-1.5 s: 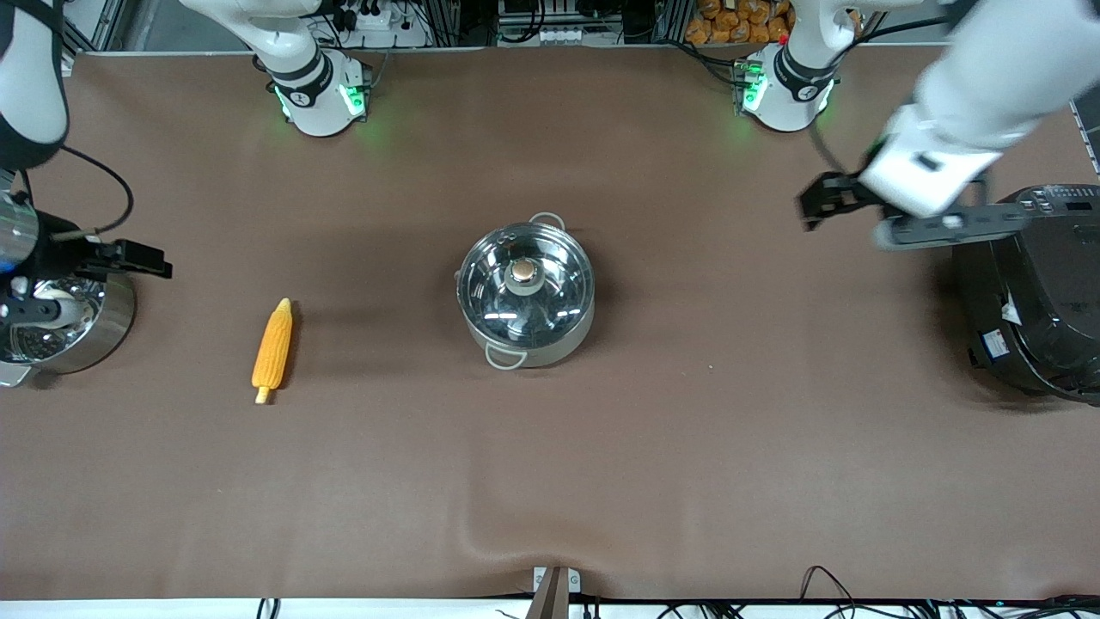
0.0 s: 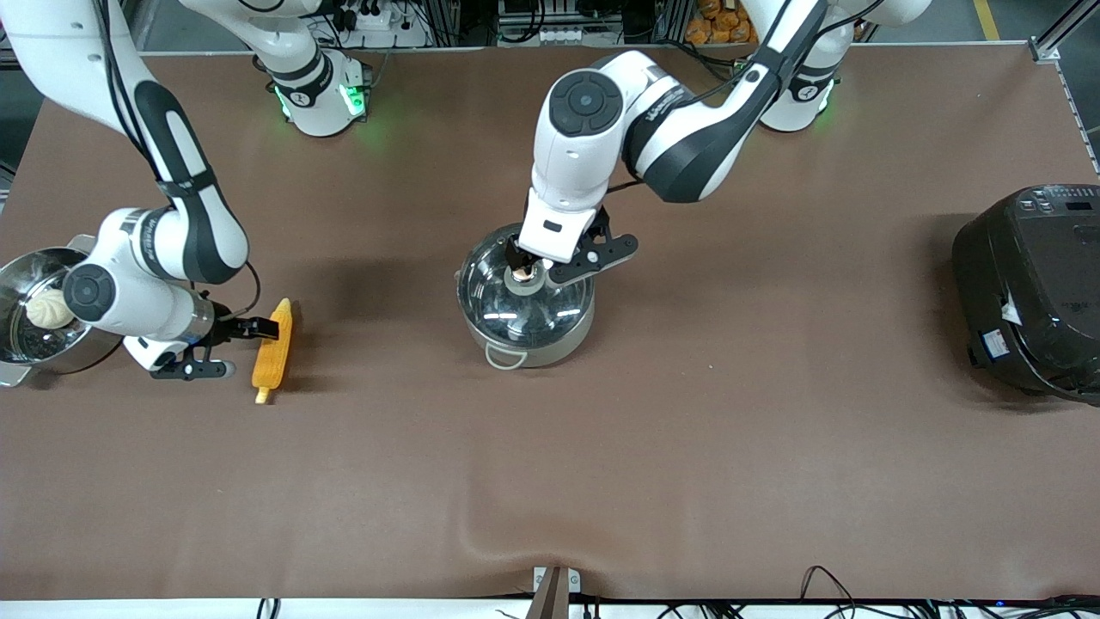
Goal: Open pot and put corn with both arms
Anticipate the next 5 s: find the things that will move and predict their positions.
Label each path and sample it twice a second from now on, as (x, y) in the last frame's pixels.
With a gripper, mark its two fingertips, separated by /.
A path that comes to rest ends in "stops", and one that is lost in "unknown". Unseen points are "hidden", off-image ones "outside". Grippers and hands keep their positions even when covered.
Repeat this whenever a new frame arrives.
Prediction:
yellow corn cob: (272, 349) (272, 349) (272, 349) (273, 349) (275, 349) (272, 348) (251, 344) (251, 340) (286, 333) (386, 314) (481, 295)
glass pot lid with knob: (524, 284) (524, 284) (524, 284) (524, 284) (524, 284) (524, 284) (524, 284) (527, 287) (620, 307) (731, 333) (780, 351)
robot's left gripper: (527, 270)/(577, 249) (515, 276)/(564, 256) (507, 286)/(555, 267) (503, 285)/(550, 267) (502, 284)/(548, 265) (503, 280)/(540, 265) (508, 278)/(532, 268) (510, 282)/(535, 271) (598, 291)/(625, 276) (733, 331)/(762, 320) (774, 351)/(798, 341)
robot's right gripper: (228, 337)/(273, 335) (242, 351)/(285, 351) (258, 348)/(300, 350) (257, 347)/(299, 349) (269, 349)/(289, 350) (267, 351)/(287, 352) (263, 349)/(266, 349) (263, 344)/(266, 344) (289, 342)/(292, 342) (393, 317)/(396, 317) (489, 289)/(492, 289)

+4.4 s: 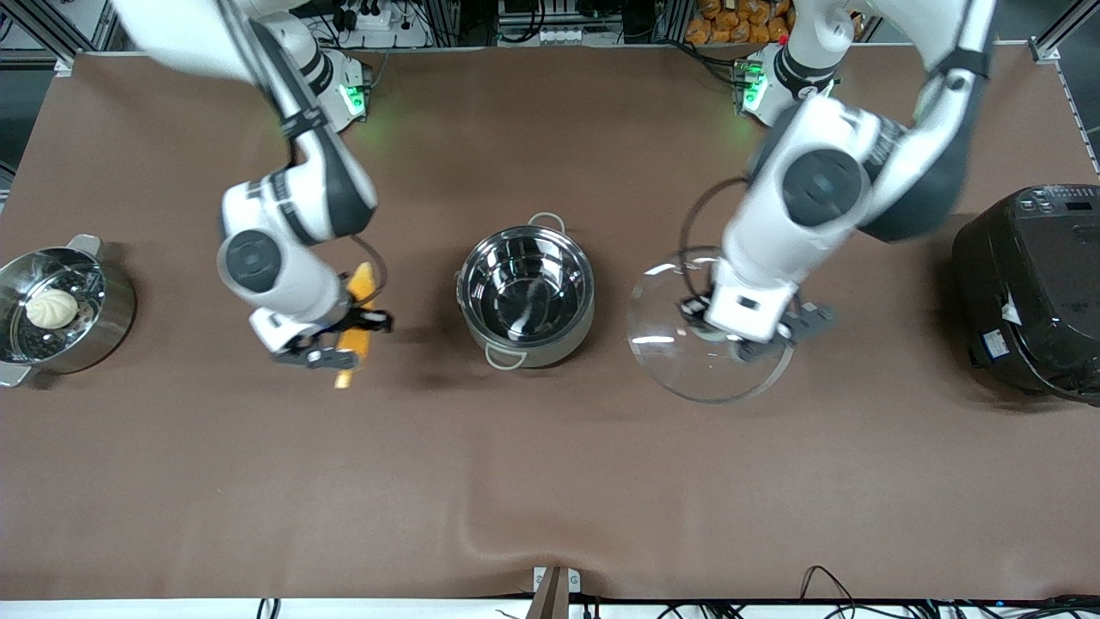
yellow corn cob: (354, 322) (465, 295) (513, 297) stops
glass pot lid with knob: (710, 325) (783, 353) (765, 341) stops
robot's left gripper: (696, 321)/(724, 308) (780, 353)/(806, 344) (757, 339)/(780, 331) (752, 335)/(774, 327) (747, 343)/(789, 329) (778, 356)/(823, 338) (820, 324)/(874, 302) (850, 267)/(910, 243) (862, 244)/(924, 222) (879, 233)/(944, 215) (897, 219)/(966, 209)
robot's right gripper: (364, 327)/(367, 328) (464, 292)/(467, 292) (509, 292)/(512, 292) (508, 296)/(511, 295) (493, 295)/(528, 295) (485, 294)/(533, 295) (390, 320)/(445, 320) (247, 338)/(305, 330) (161, 292)/(222, 284) (91, 253)/(159, 247) (60, 235)/(134, 227)

